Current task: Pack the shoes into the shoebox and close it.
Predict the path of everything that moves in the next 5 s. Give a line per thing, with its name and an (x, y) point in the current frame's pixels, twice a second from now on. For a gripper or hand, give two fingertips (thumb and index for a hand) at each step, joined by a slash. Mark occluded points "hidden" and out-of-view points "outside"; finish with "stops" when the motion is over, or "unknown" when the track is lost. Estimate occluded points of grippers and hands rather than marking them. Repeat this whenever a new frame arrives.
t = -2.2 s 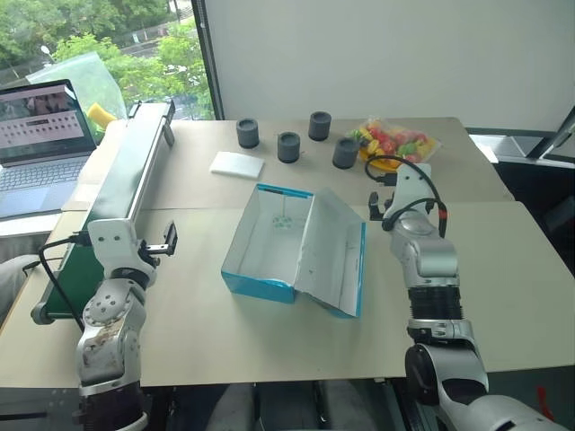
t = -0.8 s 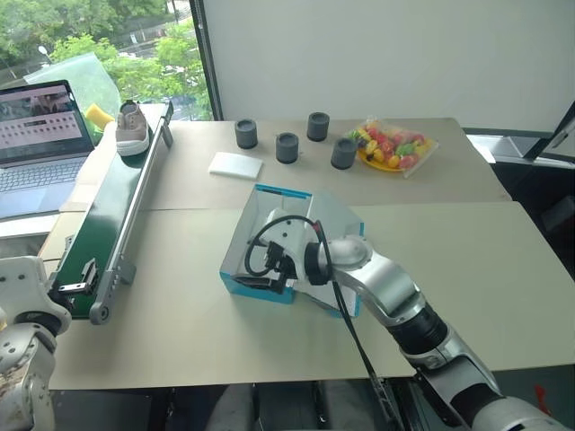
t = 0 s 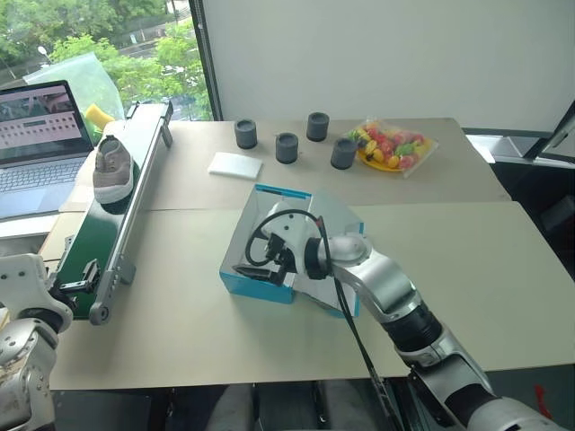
brown sneaker with white sole: (113, 171) (99, 205) (85, 239) (77, 243) (73, 208) (136, 182) (211, 171) (240, 164) (236, 163) (277, 179) hidden
blue shoebox with hinged lid: (295, 249) (295, 249) (295, 249) (295, 249) (295, 249) (295, 249) (295, 249) (295, 249) (295, 249) (295, 249) (314, 249)
left gripper: (39, 261)/(96, 260) (36, 268)/(93, 268) (38, 279)/(94, 281) (45, 274)/(97, 276) (51, 242)/(95, 242) (116, 216)/(155, 219) (188, 199)/(223, 207) (219, 192)/(251, 202) (217, 193)/(251, 207) (211, 219)/(244, 244) (206, 225)/(230, 258)
right gripper: (233, 267)/(252, 234) (231, 263)/(250, 230) (226, 258)/(248, 225) (226, 248)/(248, 217) (229, 243)/(252, 213) (230, 208)/(248, 194) (232, 166)/(244, 171) (237, 153)/(243, 162) (237, 158)/(241, 164) (278, 167)/(282, 173) (300, 203)/(303, 201)

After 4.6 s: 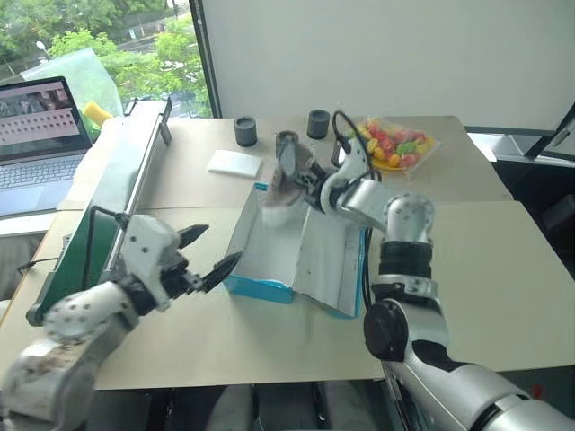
brown sneaker with white sole: (287, 183) hidden hidden (253, 237) stops
brown sneaker with white sole: hidden hidden hidden hidden hidden (126, 99) (132, 109) (129, 129) (118, 154) (104, 183) (85, 218)
blue shoebox with hinged lid: (295, 249) (319, 249) (320, 248) (300, 250) (290, 252) stops
left gripper: (209, 225)/(243, 252) (205, 225)/(227, 259) (206, 224)/(223, 261) (206, 221)/(224, 257) (196, 214)/(217, 249) (118, 220)/(161, 233) (58, 235)/(114, 234) (56, 248)/(112, 247) (53, 256)/(108, 255) (43, 266)/(98, 265) (39, 272)/(93, 271)
right gripper: (288, 170)/(293, 175) (303, 211)/(306, 208) (297, 226)/(300, 219) (260, 214)/(266, 215) (243, 196)/(252, 203) (244, 206)/(259, 195) (236, 228)/(257, 201) (227, 238)/(251, 209) (226, 238)/(250, 209) (230, 233)/(254, 205) (233, 232)/(257, 204)
human hand: outside outside outside outside outside (128, 86)/(139, 92) (53, 133)/(61, 141) outside outside (11, 257)/(22, 262) (8, 258)/(19, 264)

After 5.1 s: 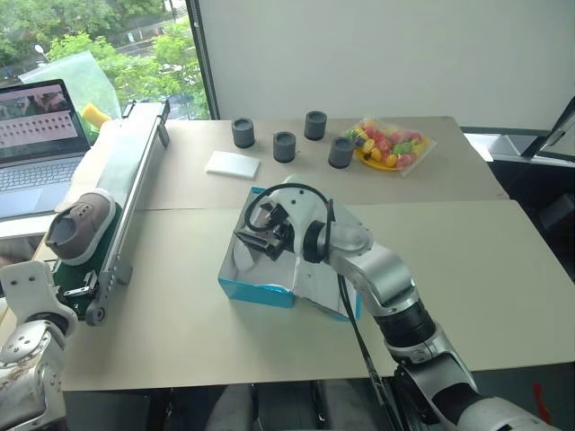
brown sneaker with white sole: (81, 226) (76, 246) (98, 188) (255, 174) (234, 172) (237, 171) (242, 174) (242, 168) (245, 144) (258, 177) (282, 235)
left gripper: (39, 272)/(93, 271) (50, 268)/(92, 271) (77, 220)/(112, 219) (225, 201)/(256, 207) (203, 198)/(237, 202) (208, 195)/(242, 199) (213, 197)/(245, 202) (210, 193)/(244, 199) (206, 203)/(242, 219) (200, 218)/(229, 247) (211, 229)/(231, 264)
right gripper: (234, 232)/(257, 204) (235, 225)/(259, 198) (234, 213)/(258, 193) (279, 183)/(287, 192) (265, 166)/(276, 189) (243, 168)/(257, 189) (244, 169)/(255, 187) (246, 168)/(253, 181) (254, 148)/(258, 158) (269, 177)/(272, 180) (287, 232)/(289, 220)
human hand: (7, 259)/(18, 264) (18, 254)/(30, 260) (21, 256)/(29, 265) (13, 267)/(20, 274) (14, 264)/(22, 271) (14, 264)/(22, 271) (17, 262)/(25, 270) (19, 260)/(27, 268) (18, 261)/(26, 269) (19, 260)/(27, 268) (14, 264)/(22, 271)

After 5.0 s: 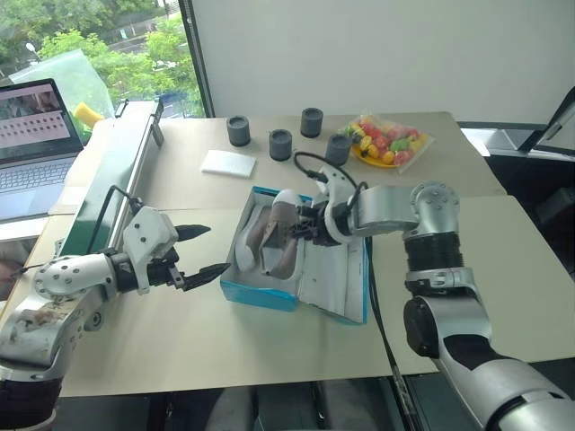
brown sneaker with white sole: (255, 238) (261, 240) (261, 245) (262, 246) (267, 245) (271, 245) (275, 244) (267, 243) (265, 243) hidden hidden
brown sneaker with white sole: (282, 235) (283, 249) (283, 257) (289, 259) (293, 258) (298, 257) (307, 251) (302, 249) (300, 249) hidden hidden
blue shoebox with hinged lid: (296, 254) (304, 257) (305, 258) (304, 258) (308, 257) (313, 254) (325, 246) (325, 233) (303, 231) (291, 247) (292, 248)
left gripper: (211, 229)/(231, 264) (212, 225)/(233, 262) (213, 221)/(235, 258) (216, 221)/(237, 258) (217, 220)/(237, 258) (219, 220)/(238, 257) (225, 219)/(241, 258) (224, 216)/(240, 255) (223, 216)/(240, 255) (220, 216)/(239, 254) (213, 212)/(236, 248)
right gripper: (287, 232)/(289, 220) (277, 246)/(280, 236) (270, 230)/(275, 223) (269, 181)/(277, 182) (314, 262)/(321, 249) (353, 323)/(359, 299) (372, 289)/(379, 275) (374, 257)/(384, 249) (354, 208)/(363, 202) (276, 245)/(280, 236) (272, 254)/(261, 230)
human hand: (14, 264)/(22, 271) (14, 264)/(22, 271) (14, 264)/(22, 271) (15, 263)/(23, 270) (21, 259)/(28, 266) (24, 256)/(31, 264) (21, 259)/(28, 267) (11, 269)/(18, 277) (10, 270)/(17, 278) (16, 263)/(23, 271) (16, 264)/(23, 272)

